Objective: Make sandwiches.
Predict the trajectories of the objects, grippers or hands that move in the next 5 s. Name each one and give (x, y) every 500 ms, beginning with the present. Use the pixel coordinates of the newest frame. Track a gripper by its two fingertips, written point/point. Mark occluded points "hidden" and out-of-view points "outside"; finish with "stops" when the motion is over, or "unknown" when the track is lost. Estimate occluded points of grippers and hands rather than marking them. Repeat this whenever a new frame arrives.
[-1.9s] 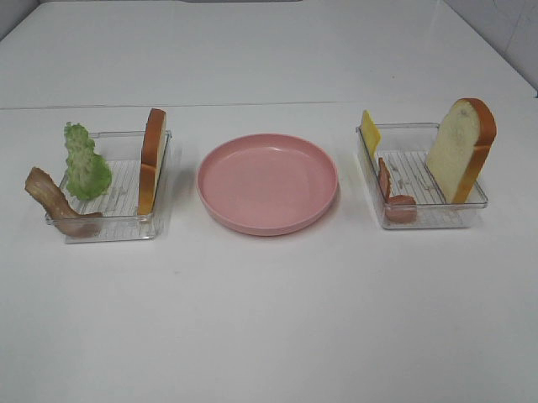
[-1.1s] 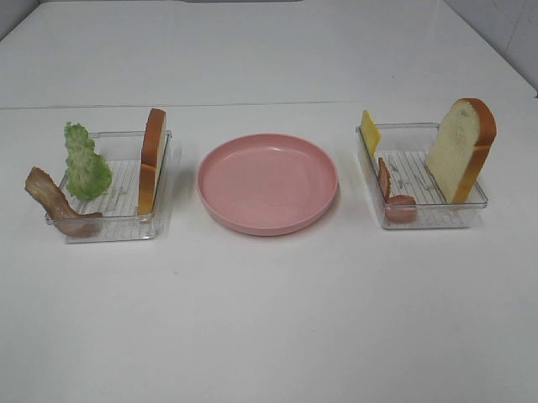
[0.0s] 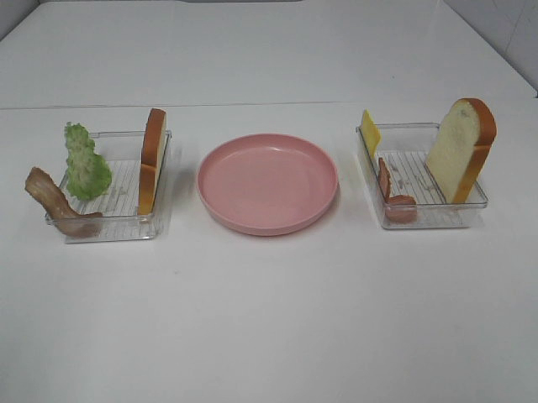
white bread slice: (152, 163) (152, 163) (152, 163) (152, 163) (152, 163) (152, 163) (152, 163) (149, 165) (161, 124) (242, 70) (288, 140)
left gripper: outside outside outside (58, 82)/(131, 84) (106, 122)/(174, 130) (115, 133)/(179, 143) (129, 143)/(173, 150) (138, 146)/(163, 152) (146, 101)/(167, 106) (213, 49)/(234, 44) (256, 123)/(276, 116)

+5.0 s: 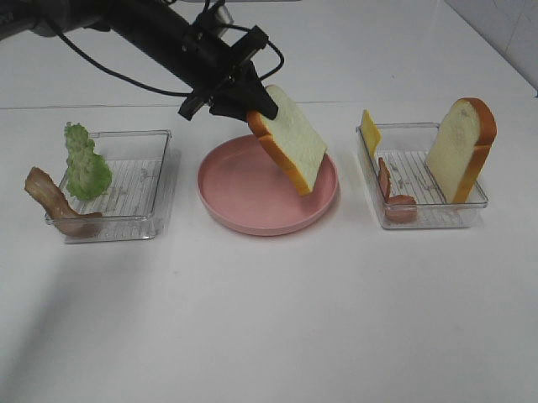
white bread slice: (288, 140) (286, 165) (274, 169) (269, 174) (270, 183) stops
left gripper: (256, 123)/(276, 116) (250, 148)/(276, 140) (232, 153)/(270, 141) (222, 159)/(269, 146) (217, 165)/(264, 166) (207, 136)/(256, 145) (159, 113)/(211, 120) (92, 100)/(147, 102) (25, 86)/(82, 84) (30, 117)/(78, 116) (49, 134)/(85, 132)

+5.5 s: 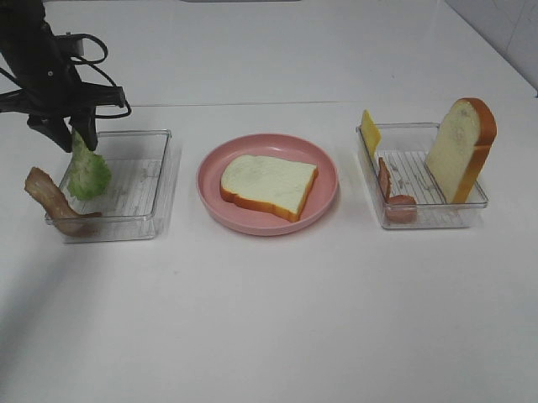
green lettuce leaf: (87, 165) (92, 161) (149, 90) (243, 90) (303, 122) (293, 159) (274, 175) (266, 180) stops
left gripper: (69, 152)/(92, 150) (82, 147)/(89, 147) (132, 76)/(139, 73) (235, 81)/(240, 77) (298, 113)/(303, 109) (280, 148)/(285, 143) (249, 152)/(274, 144) (212, 128)/(256, 120) (148, 85)/(193, 84) (81, 84)/(122, 83) (17, 128)/(50, 128)

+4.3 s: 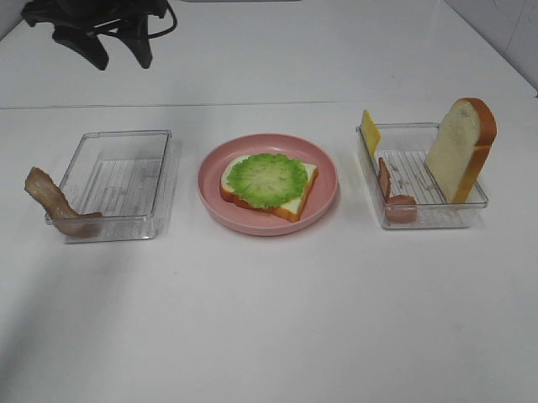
brown bacon strip: (61, 207) (61, 207) (61, 207) (61, 207) (61, 207) (62, 208) (66, 181) (138, 109) (216, 115) (292, 142) (299, 162)
left gripper: (103, 70)/(146, 68) (38, 114)/(74, 113) (0, 157)/(34, 158) (6, 185)/(52, 185) (21, 187)/(62, 188) (41, 188)/(55, 189) (55, 158)/(62, 158) (128, 85)/(134, 82) (208, 91)/(214, 87) (287, 118)/(293, 113) (285, 139)/(293, 134)

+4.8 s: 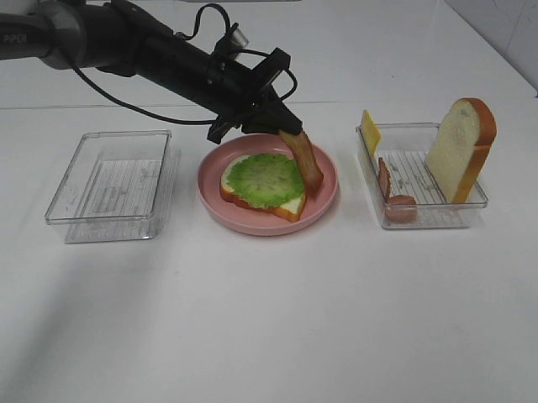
brown bacon strip: (304, 160) (290, 166) (275, 172) (272, 177) stops
left gripper: (296, 135)/(302, 130) (268, 145)/(280, 139) (241, 154)/(259, 148) (178, 120)/(217, 113) (94, 58)/(155, 58) outside outside outside outside outside outside

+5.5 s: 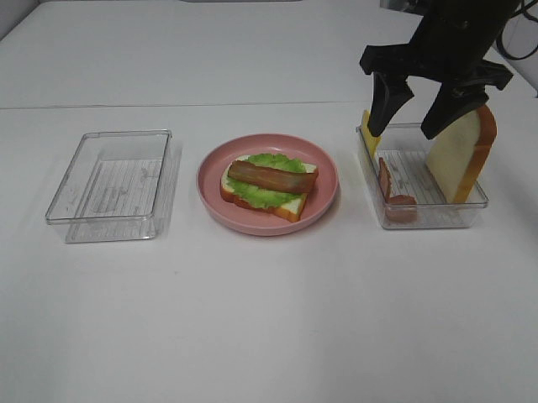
pinkish bacon strip: (393, 194) (393, 194) (394, 194) (397, 192) (391, 171) (322, 112) (258, 110) (235, 133) (239, 148) (233, 153) (228, 157)
right gripper: (374, 136)/(428, 139) (365, 165)/(415, 167) (369, 181)/(406, 181) (385, 178)/(395, 178) (384, 155)/(391, 154) (335, 88)/(342, 91) (261, 88)/(267, 92) (241, 112)/(247, 118) (246, 129)/(252, 134) (241, 133)/(246, 138) (235, 137)/(241, 142)

